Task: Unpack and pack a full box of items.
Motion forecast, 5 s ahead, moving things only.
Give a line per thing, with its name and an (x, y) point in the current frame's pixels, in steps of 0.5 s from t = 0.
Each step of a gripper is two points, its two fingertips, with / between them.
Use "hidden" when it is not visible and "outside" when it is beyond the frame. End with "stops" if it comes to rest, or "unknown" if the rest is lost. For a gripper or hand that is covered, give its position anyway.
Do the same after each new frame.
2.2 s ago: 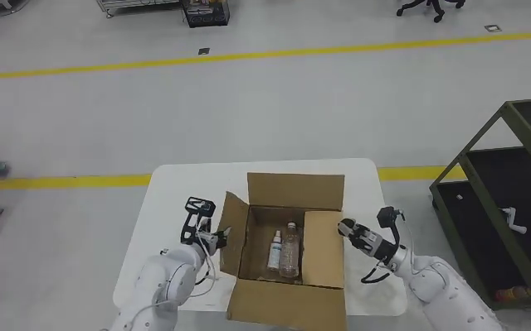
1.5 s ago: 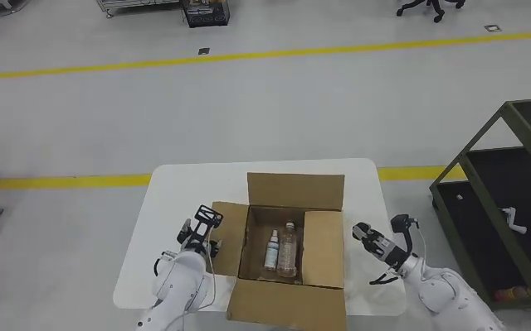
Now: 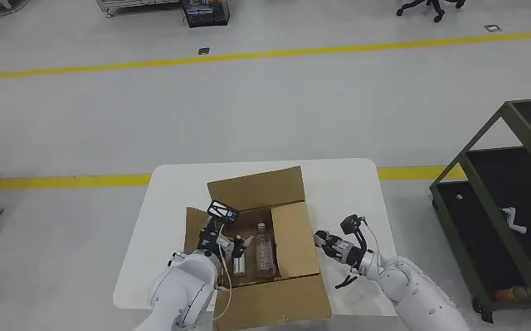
cardboard box: (263, 245) (258, 248) (256, 249) (256, 249) (256, 249) (256, 249) (256, 249) (251, 250) (256, 248) stops
clear plastic bottle: (264, 252) (259, 253) stops
robot's left gripper: (209, 218)/(254, 240) (241, 223)/(280, 253) (241, 228)/(282, 253) (256, 247)/(291, 244) (255, 248)/(289, 243) (253, 251)/(282, 241) (266, 257)/(289, 242) (274, 258)/(292, 239) (294, 243)/(309, 224) (315, 249)/(340, 240) (319, 251)/(347, 244)
robot's right gripper: (312, 238)/(312, 237) (305, 253)/(305, 252) (337, 237)/(337, 237) (339, 240)/(339, 239) (340, 242)/(340, 242) (336, 244)/(336, 244) (317, 253)/(317, 253) (300, 252)/(300, 251) (327, 238)/(329, 236) (352, 235)/(361, 229) (359, 229)/(359, 226)

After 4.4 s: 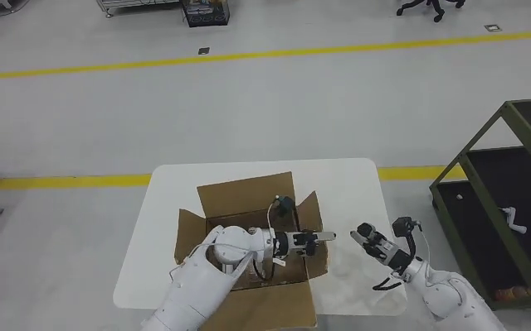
cardboard box: (256, 248) (256, 248) (256, 248) (260, 247) (264, 246) (269, 245) (277, 242) stops
clear plastic bottle: (256, 255) (256, 255) (256, 255) (259, 254) (261, 253) (265, 251) (273, 249) (282, 248) stops
small white spray bottle: (229, 261) hidden hidden hidden hidden (238, 256) (245, 252) (255, 250) (263, 250) (266, 250) (268, 250)
round metal flange: (280, 252) hidden hidden hidden hidden (291, 249) (298, 247) stops
robot's left gripper: (311, 246)/(335, 235) (318, 252)/(347, 245) (317, 250)/(345, 243) (314, 249)/(342, 240) (310, 245)/(337, 237) (291, 230)/(320, 222) (282, 233)/(312, 223) (282, 232)/(313, 223) (282, 232)/(313, 223) (282, 232)/(313, 223) (278, 232)/(312, 223)
robot's right gripper: (349, 235)/(358, 228) (363, 230)/(364, 227) (339, 225)/(340, 223) (333, 222)/(335, 222) (336, 219)/(336, 219) (345, 220)/(345, 220) (351, 221)/(351, 221) (356, 219)/(356, 219) (370, 215)/(379, 211) (367, 213)/(394, 201) (374, 208)/(374, 208)

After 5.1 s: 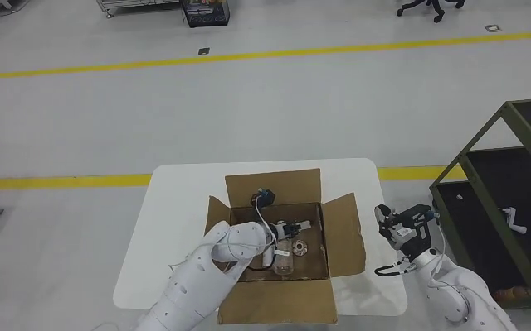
robot's left gripper: (275, 232)/(311, 224) (260, 241)/(300, 235) (261, 241)/(301, 236) (261, 241)/(301, 236) (261, 242)/(301, 238) (260, 243)/(300, 244) (263, 243)/(298, 244) (266, 244)/(296, 244) (269, 245)/(290, 245) (270, 242)/(291, 242) (270, 240)/(292, 240)
robot's right gripper: (374, 208)/(374, 208) (374, 208)/(374, 208) (374, 208)/(374, 208) (374, 208)/(374, 208) (374, 208)/(374, 208) (374, 208)/(374, 208) (374, 208)/(374, 208) (374, 208)/(374, 208) (374, 208)/(374, 208) (373, 207)/(374, 207) (363, 217)/(376, 209)

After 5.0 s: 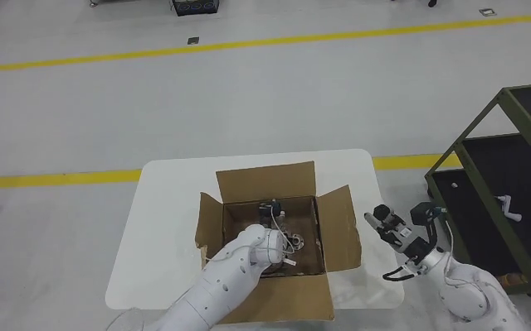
cardboard box: (272, 237) (272, 237) (271, 237) (270, 236) (276, 232) (286, 226) (292, 223) stops
clear plastic bottle: (279, 239) (278, 237) (277, 238) (276, 238) (276, 232) (276, 222) (275, 216) (272, 214) (261, 209) (221, 203) (190, 222)
round metal flange: (296, 242) (296, 242) (294, 242) (293, 241) (299, 238) (308, 232) (314, 229) stops
robot's left gripper: (270, 240)/(292, 240) (266, 240)/(288, 239) (265, 240)/(287, 239) (264, 240)/(286, 239) (269, 236)/(291, 235) (271, 224)/(294, 223) (262, 217)/(286, 215) (262, 217)/(286, 215) (254, 211)/(279, 208) (206, 202)/(233, 199) (168, 223)/(196, 220)
robot's right gripper: (363, 217)/(376, 209) (349, 232)/(362, 219) (336, 227)/(342, 223) (338, 224)/(339, 224) (348, 214)/(348, 214) (360, 210)/(360, 210) stops

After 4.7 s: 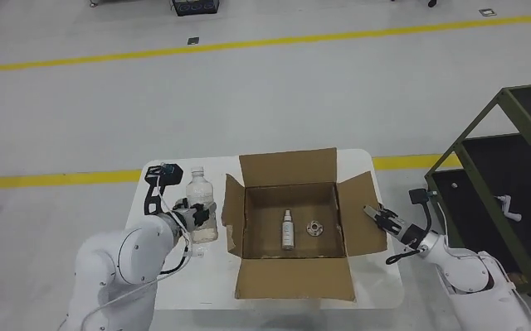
clear plastic bottle: (201, 206) (183, 233) (186, 254) (186, 254) (186, 262) (187, 268) (188, 272) (188, 275) stops
robot's left gripper: (189, 208)/(216, 206) (169, 235)/(196, 233) (172, 257)/(197, 254) (172, 257)/(197, 254) (176, 264)/(200, 262) (172, 274)/(195, 273) (176, 272)/(197, 273) (176, 275)/(199, 278) (165, 273)/(206, 277) (152, 245)/(199, 247) (205, 214)/(252, 234)

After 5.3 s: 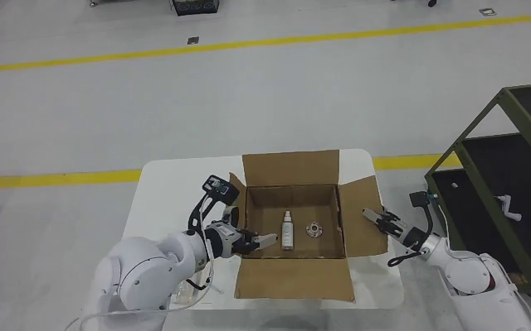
robot's left gripper: (235, 215)/(278, 240) (234, 215)/(277, 240) (274, 216)/(318, 246) (299, 223)/(343, 253) (299, 223)/(343, 253) (298, 215)/(341, 239) (287, 217)/(328, 234) (287, 218)/(327, 234) (287, 218)/(327, 234) (281, 220)/(320, 238) (279, 226)/(311, 240)
robot's right gripper: (362, 212)/(369, 211) (370, 209)/(386, 208) (393, 199)/(412, 201) (396, 207)/(419, 209) (370, 219)/(388, 220) (361, 217)/(368, 217) (364, 216)/(364, 216) (363, 221)/(364, 221) (365, 226)/(365, 226) stops

